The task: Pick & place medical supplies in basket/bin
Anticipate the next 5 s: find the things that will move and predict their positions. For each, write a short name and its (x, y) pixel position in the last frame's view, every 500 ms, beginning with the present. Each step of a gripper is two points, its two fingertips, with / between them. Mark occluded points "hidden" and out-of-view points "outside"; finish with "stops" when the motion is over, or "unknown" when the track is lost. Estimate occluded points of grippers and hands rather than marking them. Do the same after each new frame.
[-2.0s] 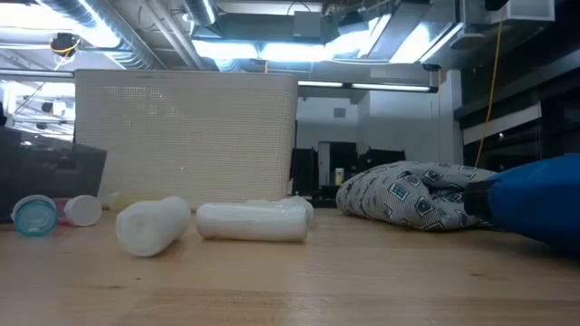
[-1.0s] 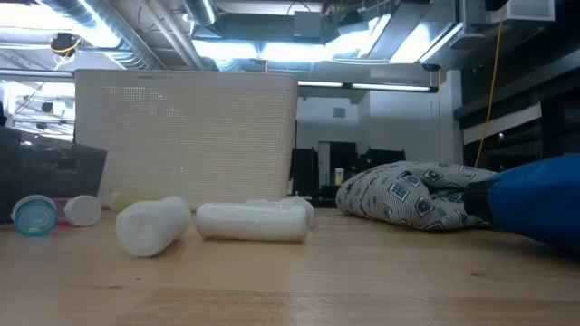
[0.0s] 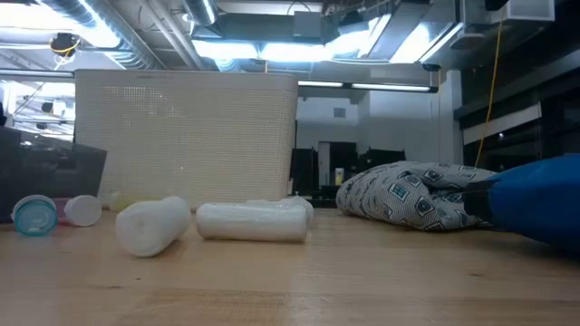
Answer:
white gauze roll: (271, 214) (271, 214) (271, 214) (271, 214) (271, 214) (271, 214) (271, 214) (271, 214) (271, 214) (275, 214) (266, 168)
robot's left gripper: outside outside outside (175, 17)/(174, 14) (175, 34)/(169, 26) (182, 79)/(171, 73) (199, 98)/(184, 96) (216, 124)/(206, 117) (273, 177)/(276, 176) (288, 210)/(298, 210) (279, 213)/(283, 214)
robot's right gripper: outside outside outside outside outside outside outside (357, 6)/(357, 7) outside outside outside

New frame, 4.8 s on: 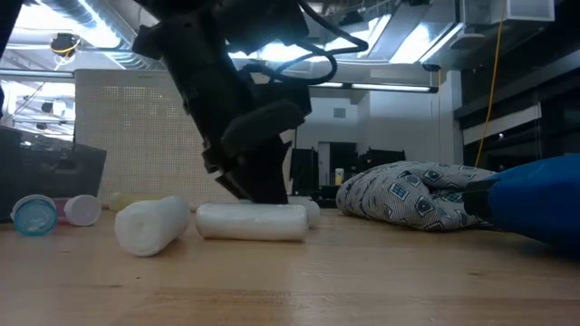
white gauze roll: (276, 213) (250, 100) (97, 35) hidden hidden hidden hidden hidden hidden hidden hidden
white gauze roll: (252, 222) (252, 222) (252, 222) (252, 222) (252, 222) (252, 222) (251, 216) (246, 185) (241, 155) (219, 130) (134, 128)
robot's left gripper: (279, 230)/(287, 233) (260, 109)/(260, 106) (106, 33)/(104, 27) (7, 105)/(5, 104) (17, 105)/(9, 99) (137, 36)/(117, 18) (242, 116)/(225, 110) (265, 203)/(249, 203) (258, 237)/(246, 242) (220, 93)/(215, 87) outside

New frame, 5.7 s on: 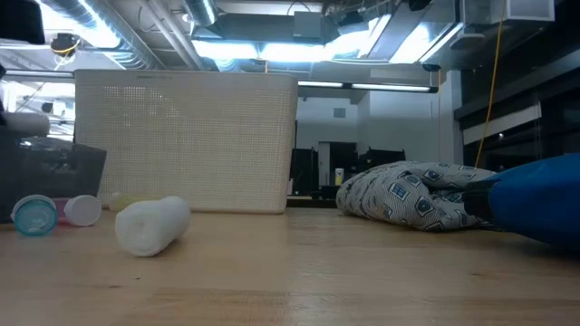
white gauze roll: (14, 125) (14, 163) (14, 202) stops
white gauze roll: (153, 225) (153, 225) (153, 225) (153, 225) (157, 213) (167, 182) (168, 79) (105, 49) (37, 122) (34, 178) (33, 200)
robot's left gripper: (3, 132)/outside (6, 132)/outside (99, 52)/(84, 37) (203, 120)/(160, 129) (194, 220)/(130, 231) (160, 217)/(146, 218) (184, 61)/(178, 59) (85, 68)/(82, 66) outside (12, 139)/outside (94, 57)/(62, 46)

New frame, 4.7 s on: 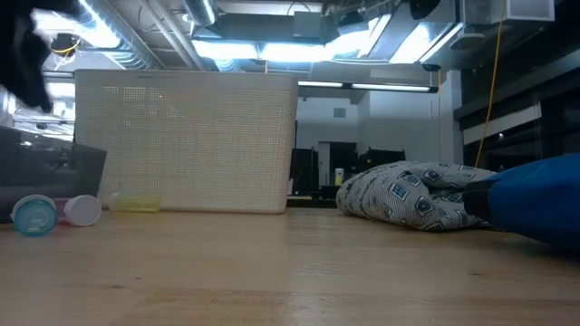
robot's left gripper: (50, 108)/(34, 103) (114, 83)/(72, 80) (96, 183)/(25, 194) (84, 194)/(8, 204) (68, 218)/(13, 227) (71, 223)/(24, 231) (60, 231)/(15, 239) (51, 230)/(19, 235) (76, 136)/(43, 135) outside outside
robot's right gripper: outside outside outside/(371, 1) outside/(372, 5) (378, 1)/(373, 10) (378, 1)/(374, 11) (378, 1)/(374, 11) (378, 1)/(374, 11) (378, 1)/(373, 11) (378, 1)/(374, 10) outside/(376, 4)

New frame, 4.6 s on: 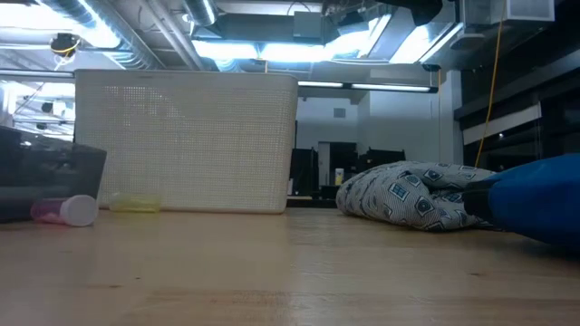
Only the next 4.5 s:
pink pill bottle: (65, 211) (65, 211) (65, 211) (65, 211) (65, 211) (65, 211) (62, 211) (57, 211) (72, 169) (39, 65)
robot's left gripper: outside outside outside outside (105, 121)/(73, 126) (111, 186)/(78, 188) (92, 215)/(56, 218) (84, 229)/(53, 232) (91, 194)/(66, 193) (111, 72)/(92, 56)
robot's right gripper: (378, 1)/(374, 10) outside/(377, 2) outside/(377, 2) outside/(377, 2) outside/(377, 3) (388, 2)/(381, 14) stops

